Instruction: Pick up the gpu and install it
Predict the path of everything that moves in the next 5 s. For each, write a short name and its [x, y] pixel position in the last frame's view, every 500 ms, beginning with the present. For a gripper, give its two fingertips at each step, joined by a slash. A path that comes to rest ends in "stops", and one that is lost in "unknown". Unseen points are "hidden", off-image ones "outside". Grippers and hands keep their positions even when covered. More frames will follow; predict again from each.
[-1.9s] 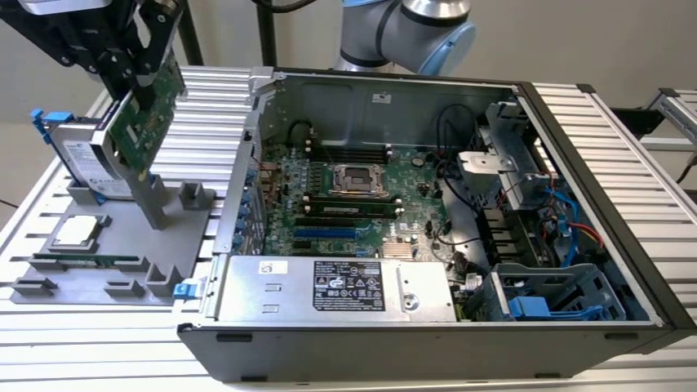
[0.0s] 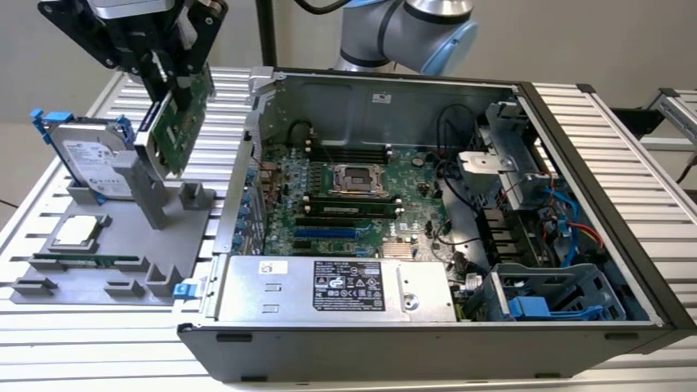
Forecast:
graphics card: [174, 123] [183, 124] [193, 124] [204, 125] [212, 125] [221, 126] [229, 126] [238, 126] [246, 126] [255, 126] [264, 126]
black two-finger gripper: [161, 103]/[184, 108] [171, 104]/[193, 108] [181, 105]/[203, 109] [192, 106]/[214, 110] [201, 106]/[223, 110] [211, 106]/[233, 111] [221, 107]/[242, 111] [230, 108]/[251, 111] [238, 108]/[260, 112] [247, 109]/[269, 112] [257, 109]/[279, 113]

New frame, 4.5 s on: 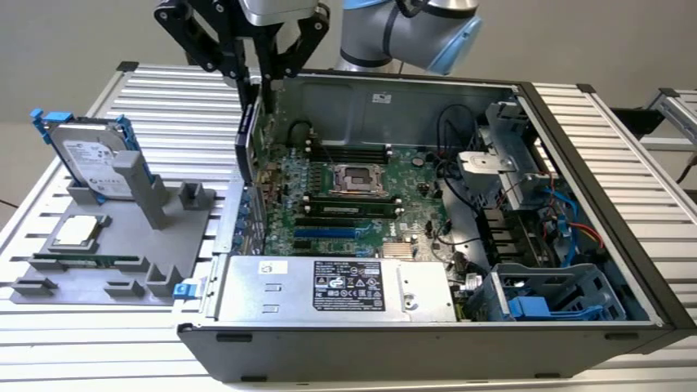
graphics card: [255, 126] [264, 126] [273, 126] [283, 126] [291, 126] [298, 126] [302, 126] stops
black two-finger gripper: [247, 109]/[269, 112] [257, 109]/[279, 113] [267, 110]/[288, 113] [277, 111]/[298, 113] [285, 111]/[306, 113] [292, 111]/[313, 113] [296, 111]/[316, 113] stops

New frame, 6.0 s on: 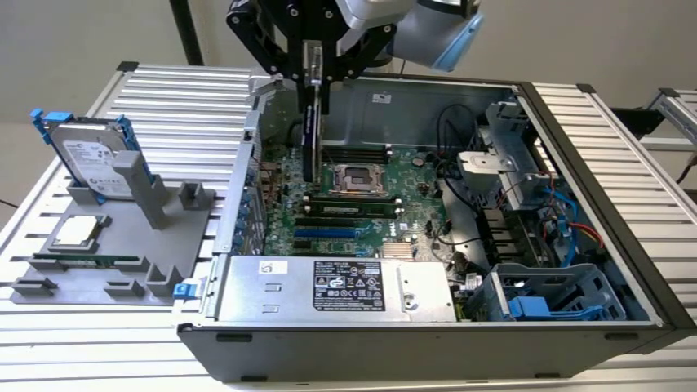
graphics card: [313, 126] [320, 126] [327, 126] [335, 126] [342, 126] [345, 126] [345, 126] [351, 126] [358, 126] [366, 127] [373, 127]
black two-finger gripper: [305, 112]/[326, 113] [312, 112]/[332, 114] [319, 113]/[339, 114] [325, 113]/[346, 114] [332, 113]/[353, 114] [335, 113]/[355, 114] [335, 113]/[356, 114] [341, 113]/[362, 114] [347, 113]/[368, 114] [355, 114]/[375, 115] [363, 114]/[383, 115]

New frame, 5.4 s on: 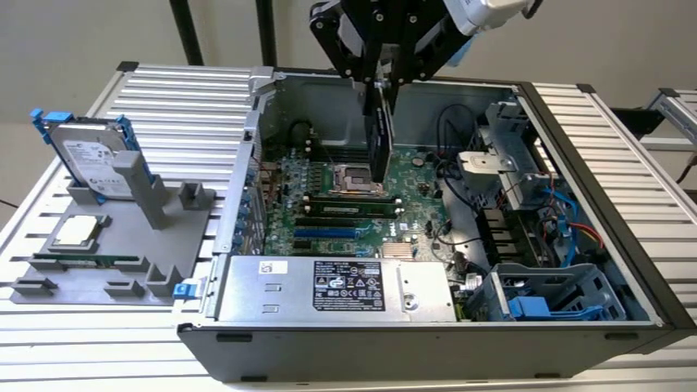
graphics card: [379, 127] [387, 127] [392, 127] [396, 127] stops
black two-finger gripper: [369, 114]/[389, 115] [376, 114]/[397, 115] [381, 114]/[402, 115] [385, 114]/[405, 115] stops

